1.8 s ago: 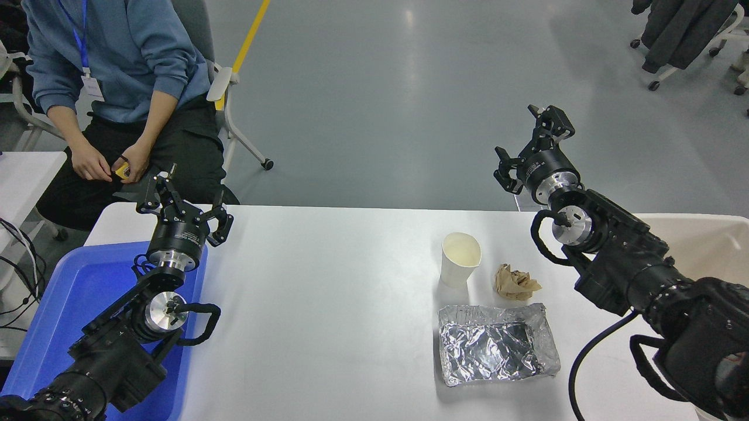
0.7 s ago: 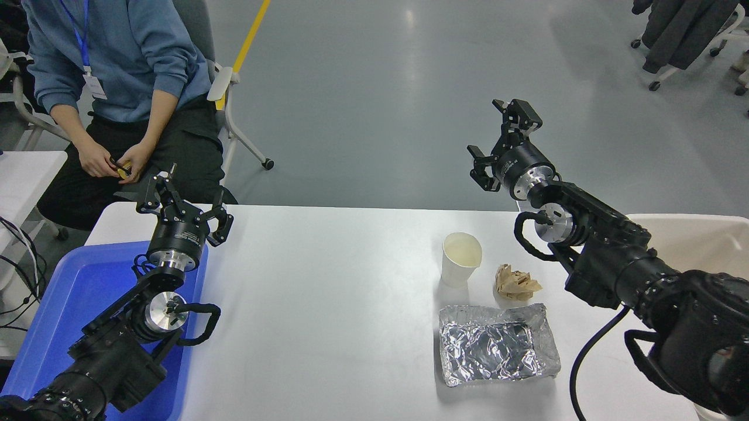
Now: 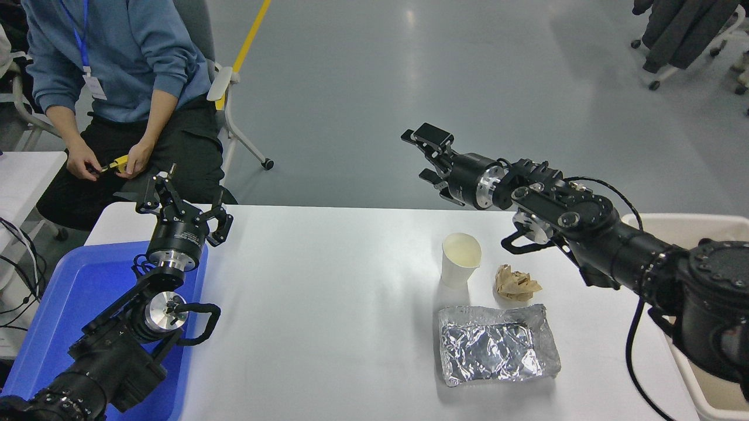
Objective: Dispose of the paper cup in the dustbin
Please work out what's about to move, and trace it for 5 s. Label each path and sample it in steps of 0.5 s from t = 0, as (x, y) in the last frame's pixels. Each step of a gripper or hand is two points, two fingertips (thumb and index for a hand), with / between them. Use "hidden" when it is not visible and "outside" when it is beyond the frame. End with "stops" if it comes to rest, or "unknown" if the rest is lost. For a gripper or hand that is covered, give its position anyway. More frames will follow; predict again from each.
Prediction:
white paper cup: (460, 258) (460, 258) (460, 258) (459, 258) (462, 257) (458, 258) (444, 239) (433, 175) (502, 85) hidden hidden
right gripper: (421, 174)/(403, 136) (434, 200)/(427, 186) (451, 234)/(446, 226) (465, 254)/(458, 243) (468, 266)/(461, 253) (470, 271)/(463, 254) (463, 250)/(456, 236) (451, 186)/(443, 178) (525, 108)/(524, 94) outside outside
left hand: (101, 168)/(96, 179) (116, 160)/(114, 173) (118, 161)/(117, 172) (117, 165)/(119, 175) (111, 169)/(108, 178) (113, 166)/(113, 176) (91, 168)/(101, 174) (98, 167)/(99, 177) (81, 174)/(88, 173) (72, 175)/(67, 180) (87, 168)/(78, 180)

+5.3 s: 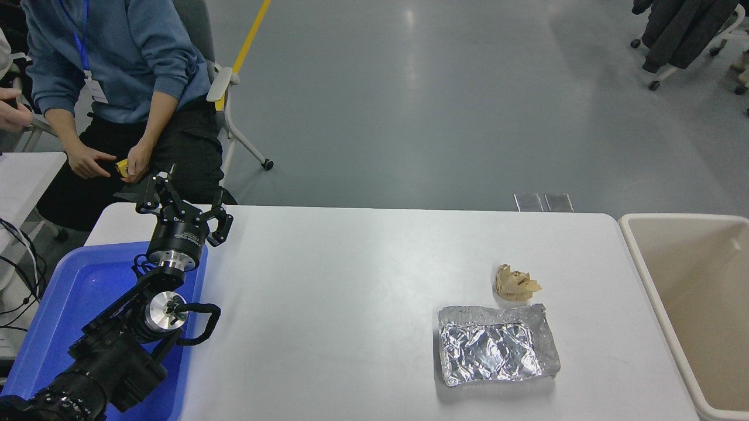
right gripper: outside outside outside (723, 298)/(735, 274) outside outside (594, 126)/(615, 68) (519, 135)/(534, 77) (505, 150)/(519, 97) (493, 166)/(506, 116) (475, 170)/(487, 120)
left hand: (116, 158)/(110, 175) (59, 183)/(52, 187) (59, 181)/(53, 188) (63, 179)/(58, 189) (90, 169)/(87, 181) (102, 166)/(100, 177) (89, 171)/(86, 181) (93, 168)/(86, 180) (91, 168)/(84, 180) (88, 164)/(77, 177) (74, 167)/(65, 177)
right hand: (129, 173)/(122, 179) (106, 160)/(115, 174) (114, 165)/(122, 179) (125, 173)/(132, 183) (121, 171)/(123, 180) (123, 169)/(117, 177) (126, 170)/(119, 177) stops
second person's hand: (19, 92)/(32, 117) (27, 118)/(32, 137) (25, 119)/(30, 135) (23, 108)/(28, 123) (16, 84)/(22, 97) outside outside outside outside outside outside

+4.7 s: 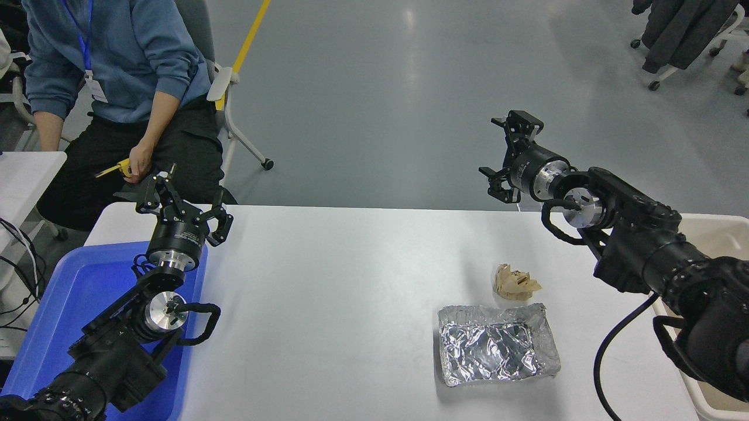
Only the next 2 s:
right gripper: (480, 170)/(491, 119) (471, 170)/(483, 120) (467, 169)/(481, 120) (470, 174)/(487, 126) (472, 182)/(491, 137)
left hand: (57, 167)/(50, 175) (85, 167)/(75, 178) (82, 167)/(73, 178) (82, 163)/(75, 174) (121, 157)/(115, 172)

